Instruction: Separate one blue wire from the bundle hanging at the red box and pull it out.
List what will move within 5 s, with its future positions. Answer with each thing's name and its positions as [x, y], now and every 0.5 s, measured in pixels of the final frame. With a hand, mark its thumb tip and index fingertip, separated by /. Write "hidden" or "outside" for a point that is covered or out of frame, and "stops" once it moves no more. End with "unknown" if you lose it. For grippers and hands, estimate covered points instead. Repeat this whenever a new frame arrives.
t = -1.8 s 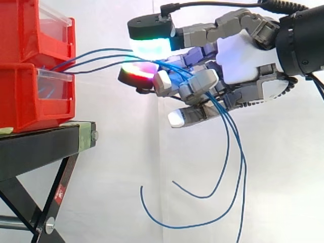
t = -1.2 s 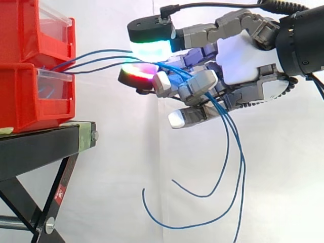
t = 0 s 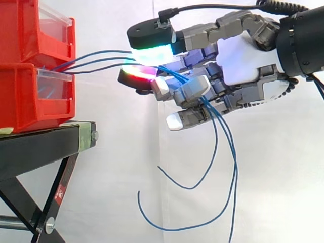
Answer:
five-fingered robot hand: [142, 61]/[135, 68] [140, 38]/[135, 65] [140, 39]/[135, 65] [140, 42]/[135, 65] [141, 49]/[136, 66] [142, 53]/[136, 67] [142, 52]/[136, 66] [142, 52]/[136, 67] [142, 53]/[136, 67] [143, 56]/[137, 69] [143, 52]/[137, 69]

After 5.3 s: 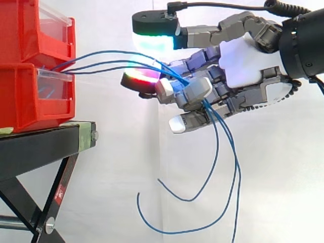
short blue wire: [187, 85] [187, 85] [187, 86] [186, 85] [187, 85] [188, 86] [189, 88] [190, 91] [190, 97] [189, 103] [192, 120]
long blue wire: [224, 127] [225, 127] [223, 127] [223, 128] [224, 128] [225, 127] [227, 128] [222, 131] [186, 143] [150, 154] [151, 165]
long blue wire: [221, 119] [222, 119] [222, 120] [222, 120] [222, 120] [224, 120] [226, 121] [220, 124] [184, 136] [147, 147] [150, 154]
five-fingered robot hand: [143, 48]/[137, 69] [145, 59]/[138, 70] [148, 72]/[137, 69] [146, 61]/[137, 68] [144, 49]/[137, 68] [144, 48]/[138, 68] [145, 52]/[139, 68] [146, 56]/[140, 68] [147, 59]/[141, 70] [148, 61]/[143, 72] [157, 87]/[153, 98]

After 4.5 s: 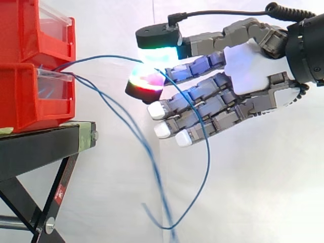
short blue wire: [189, 103] [192, 120] [194, 137] [198, 153] [202, 162] [202, 155] [217, 143] [211, 125] [199, 101] [197, 95] [196, 95]
long blue wire: [150, 154] [151, 165] [151, 175] [151, 182] [150, 175] [151, 177] [151, 178] [150, 177] [149, 175] stops
long blue wire: [147, 147] [150, 154] [152, 161] [152, 166] [145, 165] [151, 165] [151, 165] [150, 165] [145, 165] [143, 166] [143, 166]
five-fingered robot hand: [148, 61]/[143, 72] [157, 87]/[153, 98] [166, 114]/[162, 123] [178, 140]/[174, 148] [195, 157]/[191, 165] [194, 148]/[190, 156] [212, 139]/[208, 147] [204, 115]/[199, 125] [191, 86]/[183, 98] [188, 79]/[180, 92] [187, 79]/[180, 92]

